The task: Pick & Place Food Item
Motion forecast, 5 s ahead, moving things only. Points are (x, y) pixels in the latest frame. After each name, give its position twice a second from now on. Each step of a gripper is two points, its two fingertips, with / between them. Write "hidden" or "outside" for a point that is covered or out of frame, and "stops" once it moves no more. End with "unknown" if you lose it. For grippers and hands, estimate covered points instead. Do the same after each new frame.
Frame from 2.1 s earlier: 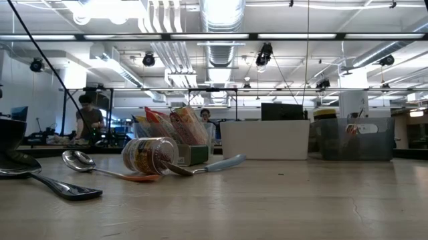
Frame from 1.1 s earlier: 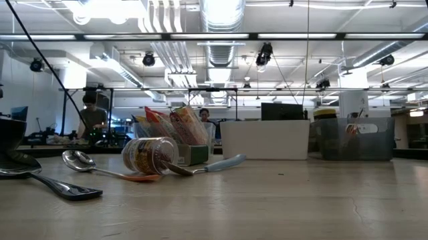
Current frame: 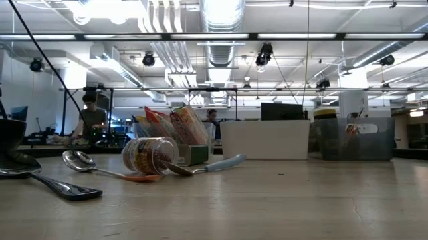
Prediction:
red spice tin: hidden hidden hidden hidden hidden hidden (303, 50) (307, 57) (321, 71) (339, 85) (356, 99)
robot's right gripper: outside outside outside outside outside outside (287, 34)/(299, 38) (298, 50)/(311, 53) (334, 55)/(349, 58) (358, 75)/(376, 78) (353, 89)/(372, 92)

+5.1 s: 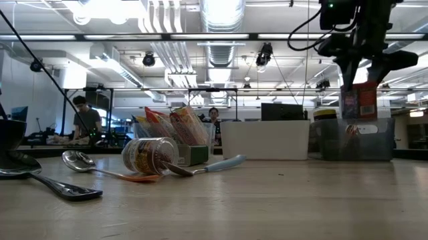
red spice tin: (359, 102) (363, 111) (363, 124) (364, 132) (366, 136) stops
robot's right gripper: (350, 91)/(368, 94) (351, 102)/(370, 103) (343, 116)/(362, 119) (350, 122)/(370, 124) (356, 129)/(381, 130) (351, 126)/(385, 128) (349, 94)/(377, 100) (351, 65)/(356, 83) (311, 104)/(295, 111) (237, 109)/(220, 108) (245, 152)/(223, 147)

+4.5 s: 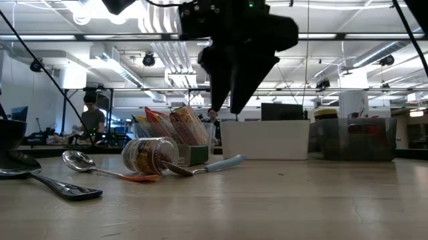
blue-handled spoon: (204, 167) (205, 168) (206, 168) (221, 165) (233, 163) (235, 163) (235, 163) (235, 163) (237, 163) (242, 163) (247, 142)
clear spice jar: (150, 156) (150, 156) (150, 156) (122, 154) (108, 151) (115, 149) (119, 149) (121, 148) (122, 148) stops
robot's right gripper: (237, 109)/(220, 108) (245, 152)/(223, 147) (243, 169)/(233, 166) (245, 172)/(243, 171) (262, 136)/(262, 136) (249, 97)/(249, 97) (248, 119)/(247, 119) (238, 118)/(233, 122) (246, 168)/(231, 161) (241, 172)/(240, 171) (239, 152)/(239, 152)

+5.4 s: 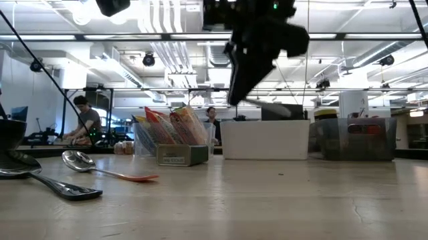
blue-handled spoon: (246, 103) (254, 83) (260, 79) (264, 101) (267, 122) hidden hidden hidden hidden hidden hidden
robot's left gripper: outside outside outside outside outside outside outside outside outside outside (144, 51)/(154, 40)
robot's right gripper: (234, 107)/(233, 107) (243, 50)/(243, 50) (252, 82)/(253, 82) (254, 107)/(254, 107) (264, 126)/(264, 126) (260, 126)/(261, 126) (259, 143)/(260, 143) (258, 145)/(262, 144) (259, 130)/(266, 131) (260, 105)/(267, 104) (262, 104)/(269, 106)

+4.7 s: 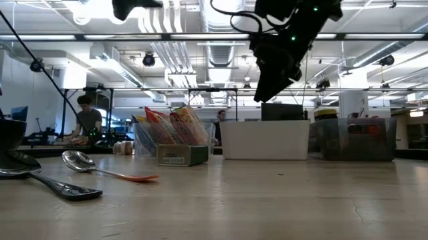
robot's left gripper: (163, 6)/outside (135, 75)/(148, 69) (120, 101)/(130, 104) (123, 119)/(125, 126) (130, 133)/(130, 141) (126, 132)/(123, 139) (127, 122)/(127, 128) (130, 124)/(131, 128) (133, 132)/(133, 133) (139, 130)/(139, 131) (124, 125)/(126, 130)
robot's right gripper: (256, 101)/(263, 102) (267, 103)/(274, 107) (271, 99)/(277, 104) (272, 97)/(277, 103) (276, 92)/(280, 100) (281, 88)/(283, 97) (281, 88)/(284, 98) (282, 87)/(285, 97) stops

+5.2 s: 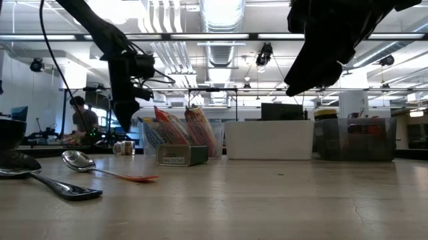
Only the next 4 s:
clear spice jar: (124, 148) (125, 148) (126, 148) (127, 144) (127, 121) (131, 73) (139, 18) (137, 1) (131, 2)
robot's left gripper: (124, 126)/(127, 131) (126, 139)/(128, 145) (123, 150)/(123, 155) (119, 150)/(120, 152) (123, 128)/(129, 128) (134, 83)/(140, 78) (152, 25)/(149, 8) (142, 10)/outside (136, 16)/outside
robot's right gripper: (286, 85)/(288, 96) (285, 84)/(287, 95) (286, 82)/(288, 94) (287, 81)/(288, 94) (287, 81)/(287, 93) (257, 46)/(258, 60) (227, 4)/(230, 18) (201, 27)/(204, 11) (168, 4)/outside

